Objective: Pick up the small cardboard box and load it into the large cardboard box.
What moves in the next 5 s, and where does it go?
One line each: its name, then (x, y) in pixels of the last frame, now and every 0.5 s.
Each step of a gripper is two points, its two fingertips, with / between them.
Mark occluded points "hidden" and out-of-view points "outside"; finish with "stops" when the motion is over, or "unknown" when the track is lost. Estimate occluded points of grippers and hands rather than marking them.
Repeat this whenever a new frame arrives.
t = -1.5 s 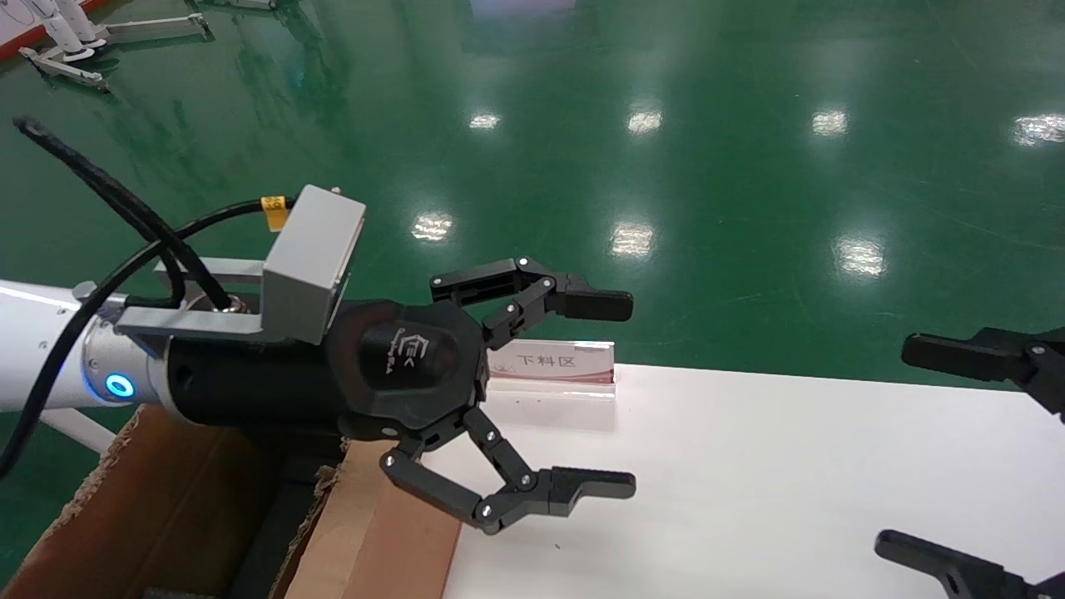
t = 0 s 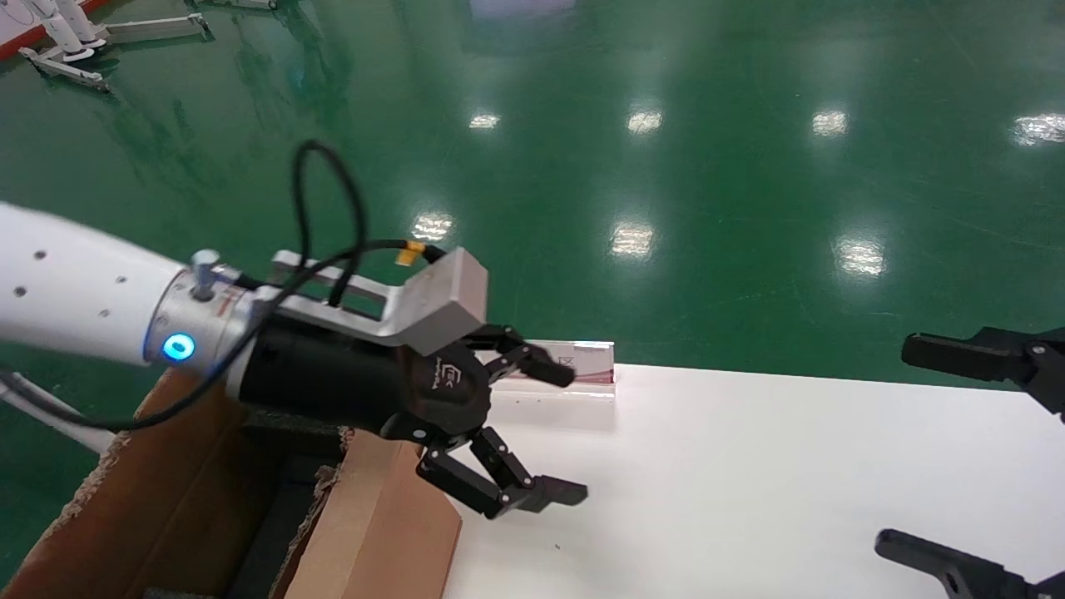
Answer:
small cardboard box: (373, 539) (373, 539) (373, 539) (373, 539) (373, 539) (373, 539) (373, 539) (371, 538) (369, 541) (376, 517) (389, 270)
robot's left gripper: (572, 479)/(567, 378) (497, 457)/(473, 387) (445, 465)/(402, 409) (414, 505)/(364, 451) (394, 562)/(342, 507) (383, 585)/(330, 530) (380, 590)/(328, 534) (379, 588)/(332, 537) (373, 580)/(342, 547) (389, 476)/(364, 455) (344, 259)/(320, 245)
robot's right gripper: outside/(1057, 404) outside/(1057, 404) outside/(1057, 404) outside/(1057, 404) outside/(1057, 404) outside/(1057, 404) outside/(1057, 403) outside/(1056, 404) (1031, 587)/(1034, 416) (1001, 531)/(1005, 444) (993, 494)/(994, 473)

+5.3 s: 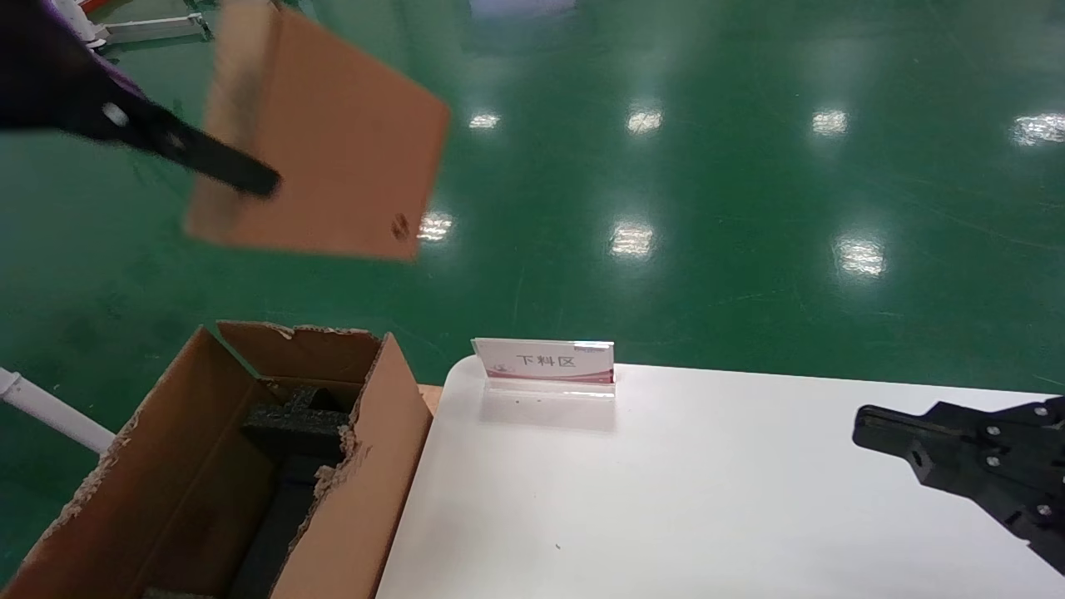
small cardboard box: (313, 138) (173, 107) (0, 386) (40, 419) (79, 453) (103, 479) (107, 471) (110, 457) (108, 461) (105, 476) (109, 496)
robot's left gripper: (260, 152)/(233, 135) (159, 211)/(134, 185) outside outside (18, 455)/outside (55, 482)/(29, 470) (77, 466)/(52, 455) (93, 450)/(68, 439) (98, 456)/(74, 445) (107, 474)/(83, 462) (116, 494)/(93, 482)
robot's right gripper: (993, 488)/(993, 478) (993, 488)/(993, 478) (996, 513)/(999, 457) (1017, 564)/(1021, 426) outside/(1049, 407) outside/(1057, 404) stops

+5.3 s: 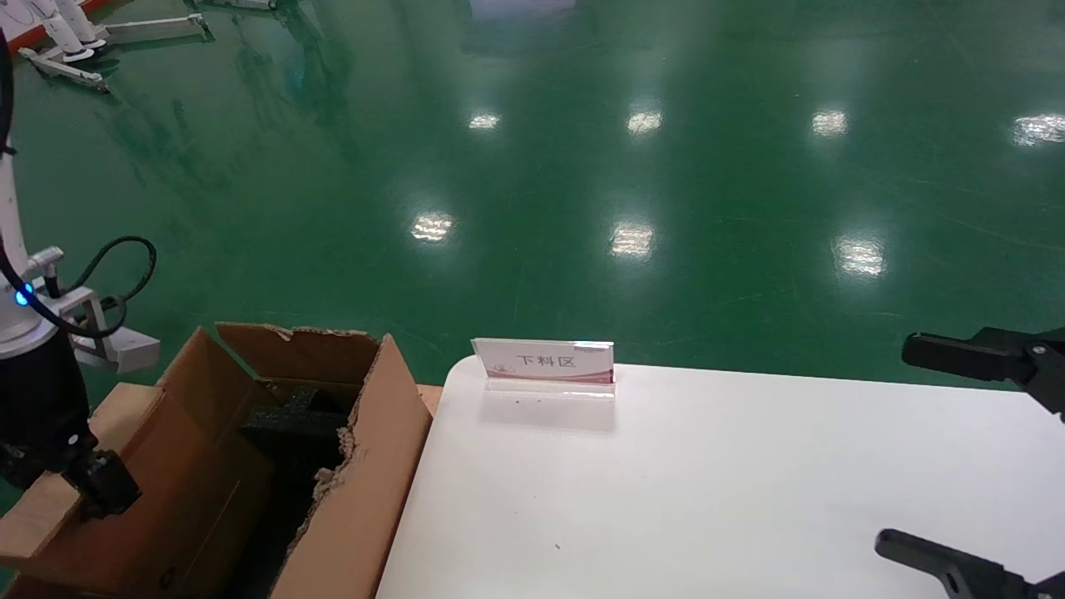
small cardboard box: (112, 504) (126, 509) (143, 494) (155, 485) (167, 472) (178, 459) (180, 463) (181, 473) (193, 490) (217, 527) (241, 563)
large open cardboard box: (231, 503) (198, 509) (222, 498) (226, 496) stops
robot's left gripper: (117, 508)/(94, 496) (128, 509)/(109, 499) (143, 477)/(126, 469) (155, 466)/(138, 459) (168, 443)/(151, 437) (179, 422)/(162, 417) (181, 439)/(164, 433) (179, 448)/(163, 442) (183, 450)/(159, 441) (222, 428)/(180, 408) (280, 408)/(251, 368)

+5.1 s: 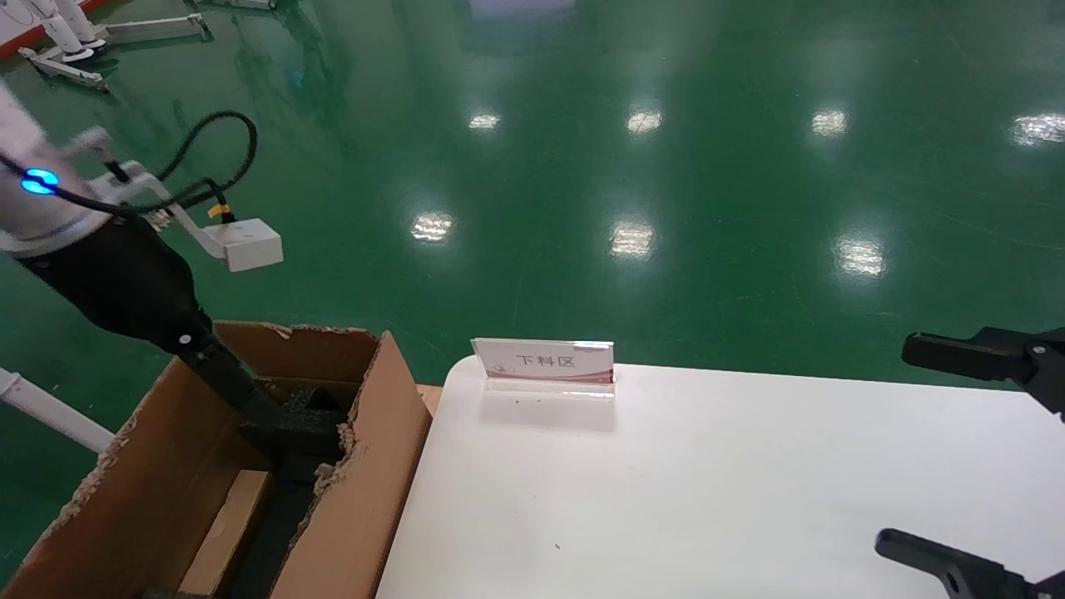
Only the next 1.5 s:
robot's left gripper: (290, 409)/(268, 364) (356, 438)/(357, 373) (390, 486)/(398, 412) (422, 493)/(431, 415)

